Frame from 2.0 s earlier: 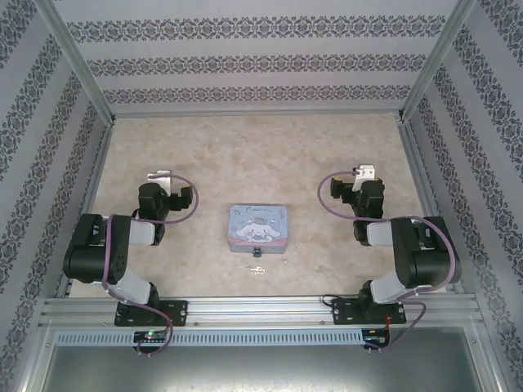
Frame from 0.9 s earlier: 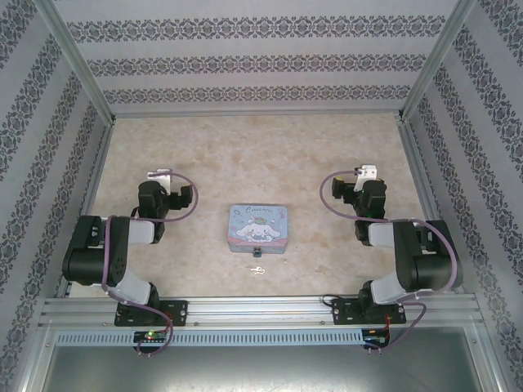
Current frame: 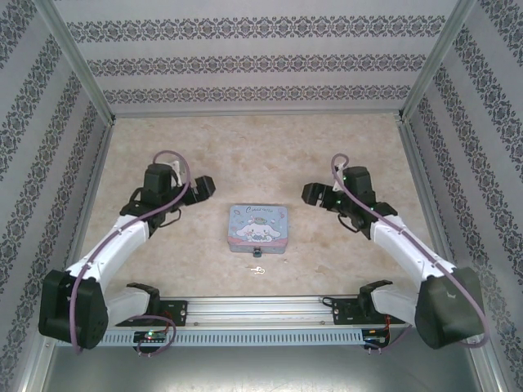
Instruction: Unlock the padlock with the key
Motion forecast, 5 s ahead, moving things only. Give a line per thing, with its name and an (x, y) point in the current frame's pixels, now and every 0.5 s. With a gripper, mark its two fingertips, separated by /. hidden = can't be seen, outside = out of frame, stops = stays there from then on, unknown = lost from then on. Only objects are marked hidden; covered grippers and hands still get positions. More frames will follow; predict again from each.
blue cartoon tin box: (257, 228) (257, 228) (259, 216) (261, 205) (262, 194) stops
small blue padlock: (257, 252) (257, 252) (259, 240) (260, 228) (262, 216) stops
robot's left gripper: (188, 191)/(211, 184) (212, 218)/(233, 213) (227, 224)/(248, 218) (237, 207)/(257, 200) (237, 191)/(257, 183) (225, 180)/(245, 171) (212, 175)/(235, 168) (204, 190)/(228, 183) (202, 203)/(225, 193) stops
robot's right gripper: (306, 191)/(327, 196) (289, 225)/(304, 228) (281, 220)/(291, 223) (285, 200)/(290, 202) (280, 179)/(289, 185) (279, 171)/(299, 183) (301, 172)/(322, 183) (269, 233)/(287, 230) (257, 261)/(274, 256) (252, 268)/(268, 262) (252, 270)/(266, 265)

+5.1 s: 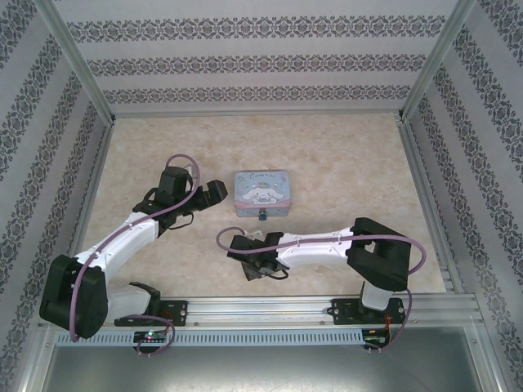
robot's left gripper: (202, 200)/(224, 191) (202, 201)/(224, 191) (203, 201)/(224, 191) (204, 202)/(225, 191) (212, 204)/(231, 191) (227, 213)/(243, 199) (230, 214)/(246, 199) (231, 215)/(248, 200) (230, 213)/(247, 199) (228, 209)/(246, 195) (228, 209)/(246, 195)
robot's right gripper: (252, 270)/(266, 265) (254, 271)/(266, 266) (259, 268)/(263, 267) (262, 256)/(262, 256) (269, 247)/(269, 247) (271, 237)/(271, 237) (271, 238)/(271, 238) (263, 243)/(275, 243) (259, 247)/(277, 245) (260, 248)/(274, 246) (267, 245)/(270, 245)

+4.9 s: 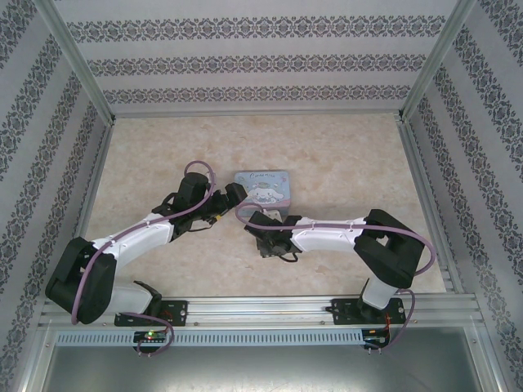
robot's right gripper: (267, 247)/(273, 246) (268, 245)/(268, 245) (260, 246)/(276, 244) (261, 244)/(277, 246) (261, 243)/(276, 245) (263, 244)/(276, 246) (263, 245)/(272, 247) (266, 246)/(266, 246) (267, 245)/(267, 245) (273, 242)/(274, 242) (269, 243)/(284, 248)

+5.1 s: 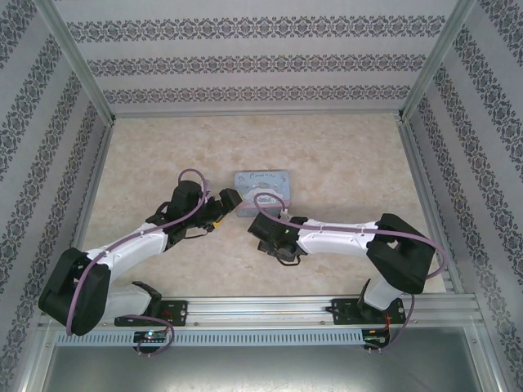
small silver keys: hidden hidden hidden (266, 251) (266, 252) hidden hidden hidden hidden hidden (257, 176)
robot's left gripper: (226, 215)/(241, 200) (226, 215)/(241, 199) (226, 214)/(242, 199) (229, 213)/(243, 197) (230, 214)/(244, 198) (230, 212)/(245, 196) (235, 207)/(247, 191) (248, 188)/(252, 174) (256, 180)/(255, 164) (260, 175)/(258, 163) (258, 174)/(257, 164)
robot's right gripper: (267, 244)/(282, 250) (268, 245)/(281, 253) (268, 246)/(279, 253) (269, 247)/(278, 253) (273, 250)/(273, 251) (274, 240)/(274, 240) (279, 210)/(280, 211) (270, 184)/(270, 185) (259, 173)/(260, 173) (258, 172)/(258, 172) (261, 177)/(261, 178)

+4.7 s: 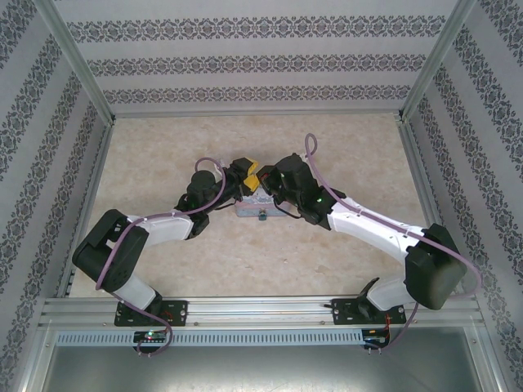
small silver keys: (257, 175) (257, 176) (257, 177) (257, 177) (256, 177) (258, 174) (260, 170) (263, 167) stops
robot's left gripper: (259, 174)/(257, 163) (258, 174)/(256, 165) (257, 173)/(256, 167) (257, 172)/(256, 168) (256, 172)/(256, 172) (259, 174)/(259, 174) (264, 165)/(264, 165) (262, 159)/(262, 159) stops
robot's right gripper: (259, 174)/(259, 174) (261, 178)/(261, 179) (263, 177)/(263, 178) (263, 177)/(263, 178) (263, 177)/(263, 177) (289, 184)/(296, 195) (285, 170)/(290, 175) (272, 159)/(275, 163) (268, 158)/(271, 162) (264, 161)/(266, 164) (263, 164)/(265, 166)

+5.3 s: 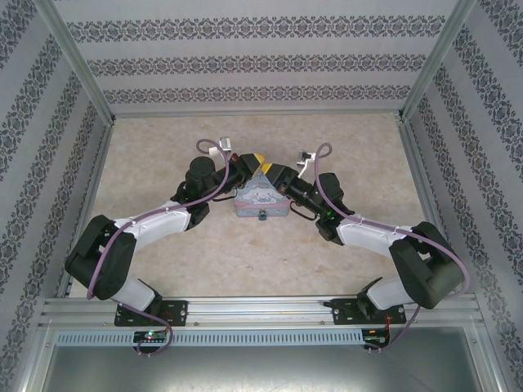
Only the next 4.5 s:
robot's left gripper: (263, 159)/(263, 159) (263, 159)/(263, 159) (263, 160)/(263, 160) (262, 160)/(262, 160) (262, 160)/(262, 160) (262, 160)/(262, 160) (248, 165)/(260, 156) (226, 207)/(245, 200) (244, 220)/(258, 219) (251, 222)/(263, 223)
robot's right gripper: (264, 166)/(265, 169) (263, 166)/(265, 168) (262, 165)/(263, 167) (261, 167)/(262, 168) (261, 167)/(262, 168) (261, 168)/(261, 168) (267, 177)/(267, 177) (282, 178)/(282, 178) (283, 183)/(283, 184) (278, 183)/(278, 183)

